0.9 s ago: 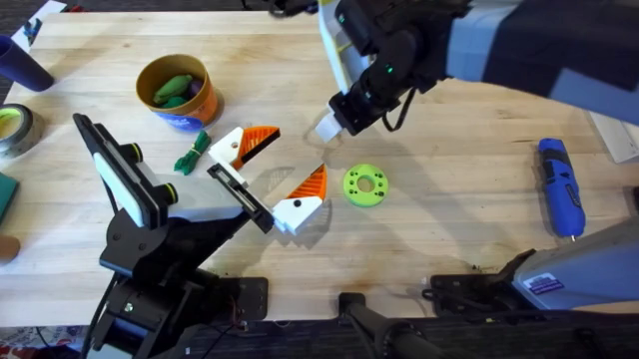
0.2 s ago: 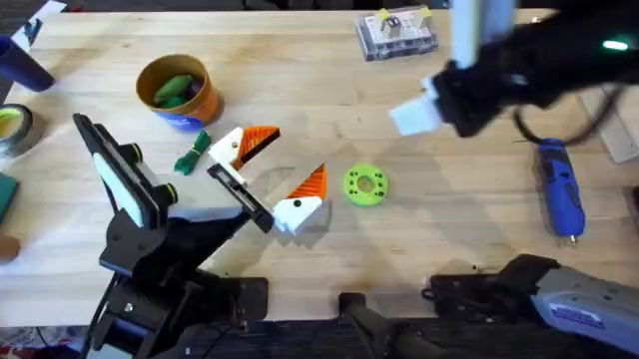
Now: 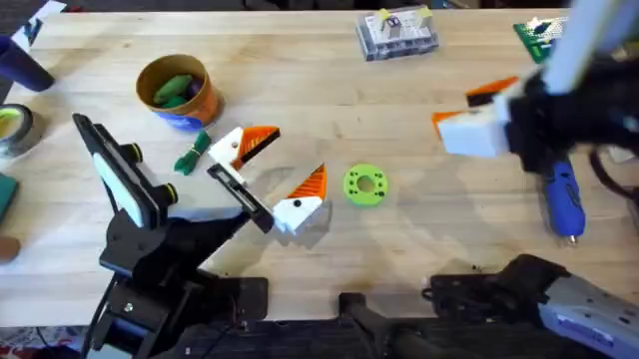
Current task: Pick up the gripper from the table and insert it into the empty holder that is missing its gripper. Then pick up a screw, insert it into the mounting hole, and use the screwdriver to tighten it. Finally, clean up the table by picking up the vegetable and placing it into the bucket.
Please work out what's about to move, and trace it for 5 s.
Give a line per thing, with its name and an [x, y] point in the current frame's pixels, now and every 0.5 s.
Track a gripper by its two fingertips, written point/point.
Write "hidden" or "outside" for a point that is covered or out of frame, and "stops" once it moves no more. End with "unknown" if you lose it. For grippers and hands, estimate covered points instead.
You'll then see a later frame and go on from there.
left gripper: [280, 130]/[324, 164] [280, 130]/[324, 164] [280, 130]/[324, 164] [280, 130]/[324, 164] [280, 130]/[324, 164] [280, 130]/[324, 164] [280, 130]/[324, 164] [280, 130]/[324, 164] [299, 144]/[336, 188] [311, 157]/[345, 207] [312, 162]/[347, 213]
right gripper: [432, 117]/[466, 95] [444, 182]/[449, 177] [389, 191]/[438, 168] [369, 202]/[395, 180] [373, 196]/[386, 184] [375, 190]/[382, 184] [378, 171]/[382, 167] [359, 134]/[363, 130] [323, 127]/[327, 123] [299, 141]/[303, 137] [284, 154]/[288, 150]

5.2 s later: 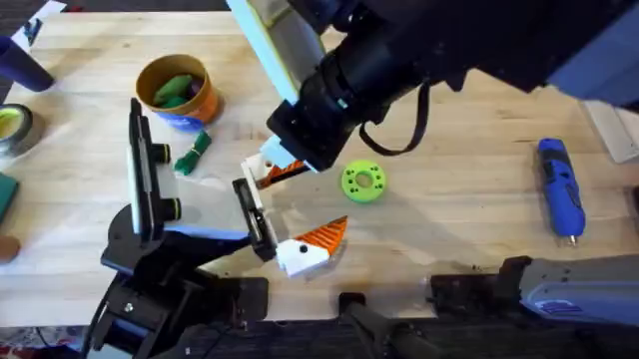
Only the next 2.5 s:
right gripper: [279, 159]/[283, 155] [273, 162]/[277, 158] [274, 167]/[278, 163] [275, 171]/[279, 167] [275, 172]/[279, 168] [268, 169]/[272, 165]

